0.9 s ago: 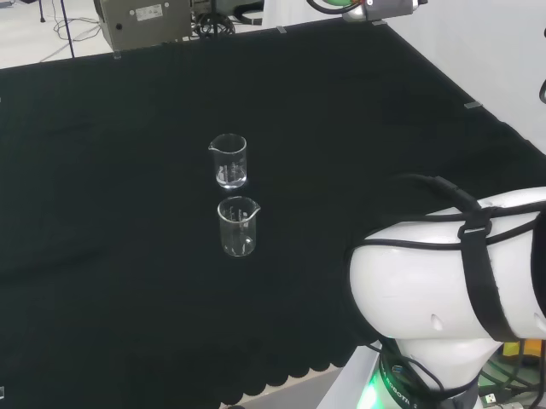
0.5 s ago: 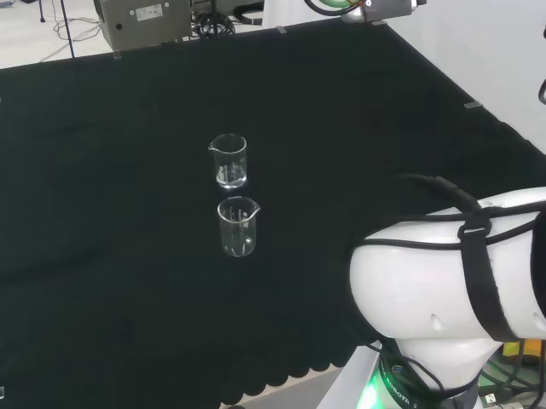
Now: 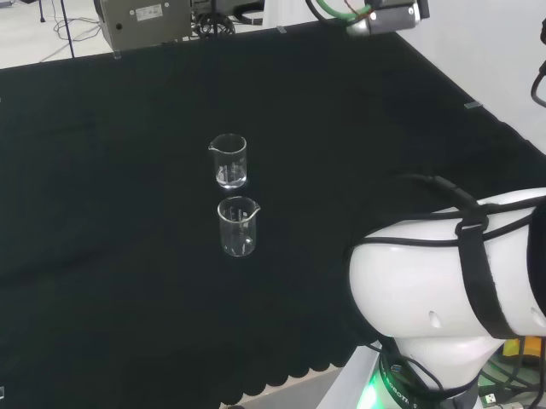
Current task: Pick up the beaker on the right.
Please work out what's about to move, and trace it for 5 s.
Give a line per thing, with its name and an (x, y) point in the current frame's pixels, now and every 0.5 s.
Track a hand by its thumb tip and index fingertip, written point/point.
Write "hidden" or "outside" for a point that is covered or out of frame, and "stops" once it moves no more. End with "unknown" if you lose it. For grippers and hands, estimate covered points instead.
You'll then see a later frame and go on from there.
white and black robot hand: outside outside outside (288, 119)/(286, 83) (278, 124)/(276, 87) (268, 128)/(266, 91) (259, 136)/(255, 98) (253, 144)/(247, 106) (247, 152)/(241, 113) (241, 159)/(235, 121) (235, 164)/(226, 125)

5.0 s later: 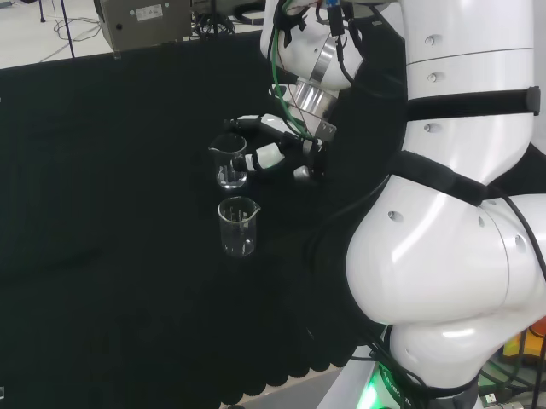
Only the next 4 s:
glass beaker with clear liquid: (229, 161) (229, 161) (229, 161) (229, 162) (228, 162) (228, 161) (229, 160) (237, 142) (247, 120)
white and black robot hand: (235, 164)/(226, 125) (231, 166)/(222, 128) (227, 167)/(218, 128) (224, 169)/(214, 131) (221, 170)/(211, 133) (221, 171)/(212, 137) (220, 169)/(212, 144) (227, 154)/(220, 127) (237, 135)/(230, 105)

